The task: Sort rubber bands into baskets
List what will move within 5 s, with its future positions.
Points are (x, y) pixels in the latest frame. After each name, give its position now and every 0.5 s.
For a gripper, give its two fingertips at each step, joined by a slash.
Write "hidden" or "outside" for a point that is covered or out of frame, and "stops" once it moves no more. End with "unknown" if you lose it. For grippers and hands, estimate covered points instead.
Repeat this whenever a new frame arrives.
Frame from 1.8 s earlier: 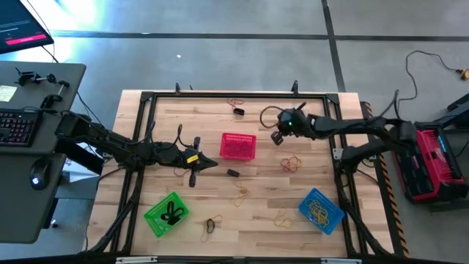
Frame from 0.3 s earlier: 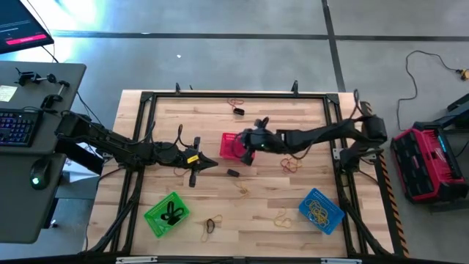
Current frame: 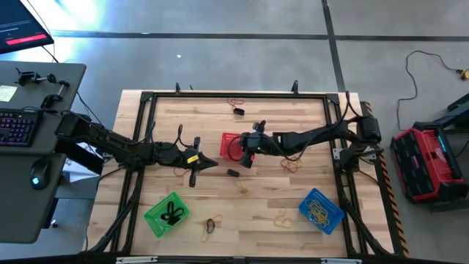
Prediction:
robot's left gripper: (218, 165)/(218, 165) (218, 165)/(218, 165) (218, 165)/(218, 165) (217, 167)/(217, 167) (217, 175)/(217, 175) (220, 181)/(220, 181) stops
robot's right gripper: (238, 143)/(238, 143) (234, 149)/(236, 142) (242, 182)/(243, 174) (243, 188)/(245, 181) (243, 189)/(245, 185) (246, 186)/(246, 186) (265, 189)/(265, 189) (299, 193)/(299, 193) (312, 203)/(312, 203) (318, 204)/(318, 204) (324, 205)/(324, 205)

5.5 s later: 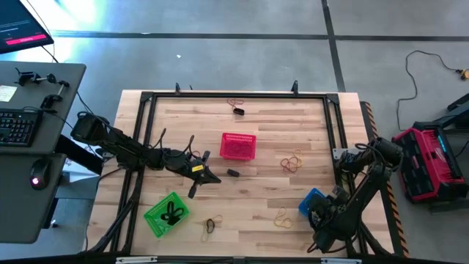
robot's left gripper: (221, 182)/(221, 182) (221, 182)/(221, 182) (220, 184)/(220, 184) (214, 206)/(214, 206) (215, 217)/(212, 220) (215, 220)/(212, 224) (213, 220)/(211, 223) (213, 220)/(212, 222) (212, 219)/(211, 220) (211, 219)/(209, 224) (213, 220)/(210, 225)
robot's right gripper: (324, 205)/(326, 202) (324, 203)/(327, 198) (293, 191)/(293, 190) (280, 179)/(280, 179) stops

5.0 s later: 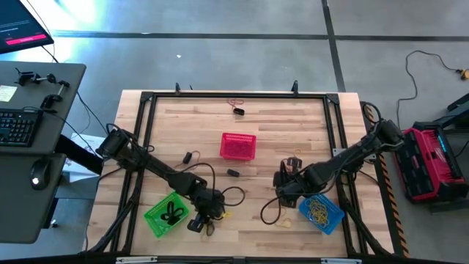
black rubber band: (210, 229) (210, 229) (210, 227) (207, 220) hidden hidden hidden hidden hidden (163, 225) (163, 225)
robot's left gripper: (213, 220)/(210, 225) (212, 222)/(210, 225) (212, 223)/(211, 224) (210, 217)/(210, 218) (177, 206)/(177, 206) (166, 205)/(166, 205) (163, 210)/(163, 211) (162, 212)/(162, 217) (176, 217)/(176, 217) (187, 215)/(187, 215) (204, 211)/(204, 211)
robot's right gripper: (281, 183)/(282, 182) (282, 184)/(282, 183) (283, 183)/(283, 183) (283, 183)/(283, 183) (278, 182)/(278, 181) (261, 185)/(261, 185) (258, 181)/(258, 181) (275, 169)/(275, 167) (282, 166)/(284, 162) (283, 165)/(285, 161) (279, 161)/(279, 161)

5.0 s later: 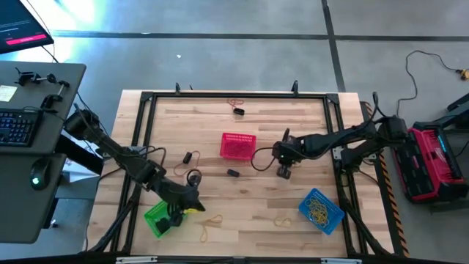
robot's left gripper: (204, 211)/(204, 211) (213, 201)/(213, 201) (215, 189)/(215, 189) stops
robot's right gripper: (279, 161)/(279, 161) (262, 158)/(262, 158) (247, 148)/(247, 148) (240, 131)/(240, 131) (240, 141)/(240, 141) (242, 146)/(243, 141) (246, 148)/(247, 146) (257, 162)/(257, 162) (270, 194)/(270, 194) (282, 217)/(282, 212) (283, 223)/(281, 214)

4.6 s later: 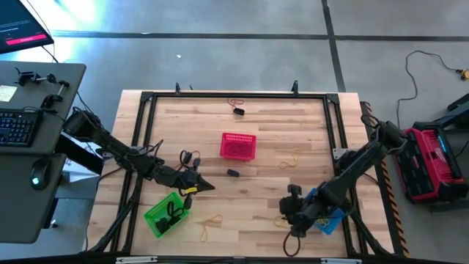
robot's left gripper: (215, 189)/(215, 189) (215, 189)/(215, 189) (215, 189)/(215, 189) (214, 189)/(214, 189) (214, 189)/(214, 189) (216, 183)/(216, 183) (224, 186)/(224, 186) (228, 184)/(228, 184) (234, 179)/(235, 183) (232, 169)/(233, 175) (234, 168)/(234, 174)
robot's right gripper: (282, 218)/(282, 211) (283, 223)/(281, 215) (284, 221)/(282, 213) (286, 219)/(285, 218) (284, 211)/(284, 211) (311, 206)/(311, 206) (315, 208)/(315, 208) (320, 207)/(320, 206) (314, 205)/(317, 196) (303, 193)/(306, 184) (299, 188)/(302, 179)

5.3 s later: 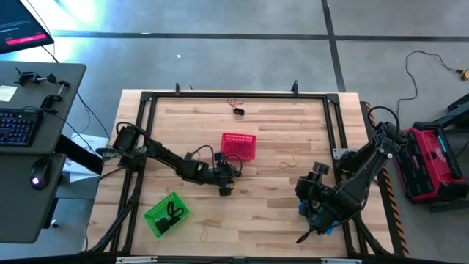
black rubber band: (233, 173) (233, 173) hidden hidden hidden hidden hidden hidden (176, 213) stops
robot's left gripper: (235, 170)/(235, 174) (234, 175)/(234, 175) (227, 189)/(227, 189) (205, 201)/(205, 201) (174, 216)/(174, 216) (168, 214)/(168, 214) (172, 210)/(172, 212) (173, 208)/(172, 213) (196, 183)/(196, 185) (211, 137)/(212, 137) (222, 115)/(222, 115)
robot's right gripper: (297, 187)/(300, 178) (296, 178)/(297, 176) (289, 169)/(289, 169) (281, 161)/(281, 161) (266, 153)/(266, 153) (253, 159)/(253, 159) (256, 166)/(256, 166) stops

